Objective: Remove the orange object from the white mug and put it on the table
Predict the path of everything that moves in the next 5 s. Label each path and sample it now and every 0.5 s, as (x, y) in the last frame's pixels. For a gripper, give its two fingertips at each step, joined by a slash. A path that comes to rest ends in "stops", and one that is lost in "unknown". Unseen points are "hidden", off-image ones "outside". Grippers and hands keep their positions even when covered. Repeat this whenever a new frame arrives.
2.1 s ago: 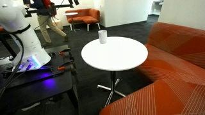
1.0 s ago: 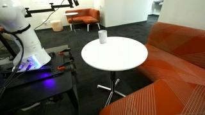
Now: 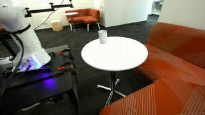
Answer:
gripper: outside outside (93, 1)/(93, 0) (94, 2)/(94, 1) (93, 4)/(95, 2) (93, 7)/(96, 4) (93, 8)/(97, 5) (93, 7)/(97, 6) (93, 1)/(99, 3) (94, 1)/(101, 2) (97, 7)/(103, 6)

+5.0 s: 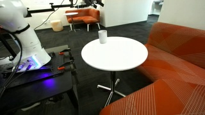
gripper: (97, 7)/(103, 6) (99, 13)/(104, 11) (100, 18)/(104, 16) (100, 18)/(104, 17) (99, 21)/(104, 19) (99, 24)/(104, 21) (99, 28)/(105, 25) (102, 29)/(105, 27) stops

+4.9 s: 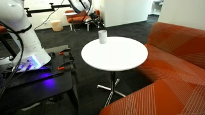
gripper: (101, 29)/(104, 28) (103, 30)/(105, 29) (102, 32)/(105, 30) (102, 32)/(105, 31) (102, 32)/(105, 31) (103, 33)/(105, 32) (103, 34)/(105, 33) stops

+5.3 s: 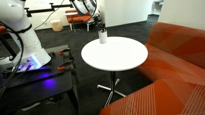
orange marker: (103, 36) (102, 34) (102, 30) (102, 25) (101, 24) (102, 27) (104, 30) (109, 32) (110, 34) (112, 42) (112, 48)
gripper: (103, 33)/(105, 33) (102, 31)/(103, 30) (102, 27)/(103, 27) (102, 22)/(103, 22) (100, 21)/(102, 20) (100, 23)/(101, 22) (103, 28)/(105, 27) (108, 30)/(109, 28) (110, 32)/(112, 31) (110, 36)/(112, 35) (108, 38)/(114, 34)

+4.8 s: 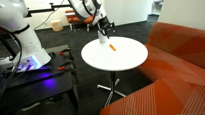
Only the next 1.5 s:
gripper: (109, 38)/(114, 35) (107, 37)/(114, 32) (105, 32)/(111, 27) (103, 29)/(110, 24)

